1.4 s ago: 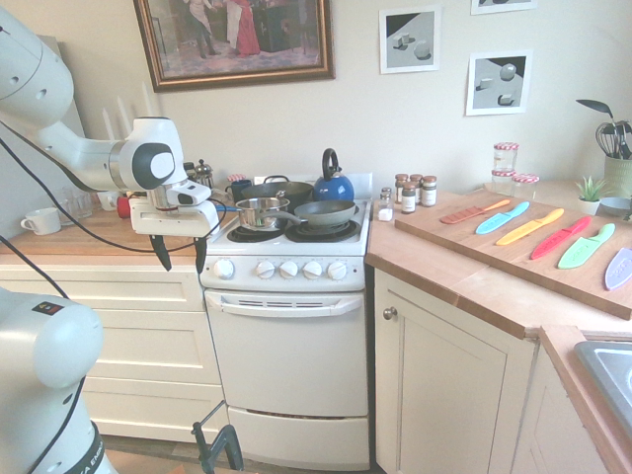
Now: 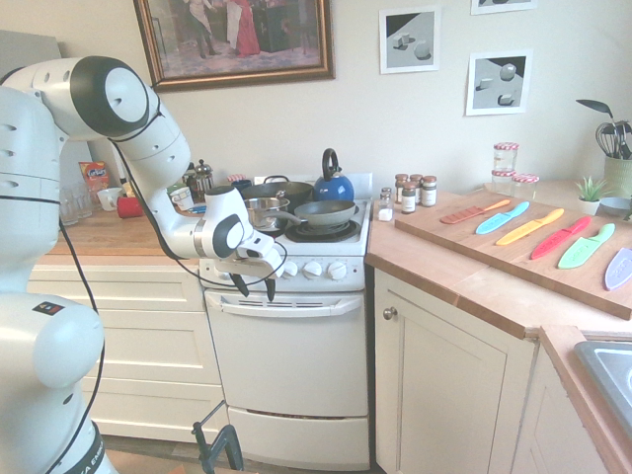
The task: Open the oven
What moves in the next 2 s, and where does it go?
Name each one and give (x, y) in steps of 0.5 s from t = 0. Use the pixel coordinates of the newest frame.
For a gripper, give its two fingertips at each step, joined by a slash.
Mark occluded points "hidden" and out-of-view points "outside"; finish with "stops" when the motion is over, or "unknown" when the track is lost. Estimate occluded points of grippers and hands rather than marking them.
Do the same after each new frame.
white oven door: (290, 353) (290, 353) (290, 353) (285, 361) (282, 367)
robot gripper: (247, 296)/(271, 301) (256, 304)/(282, 306) (262, 310)/(292, 310) (269, 338)/(300, 339) (275, 358)/(304, 360)

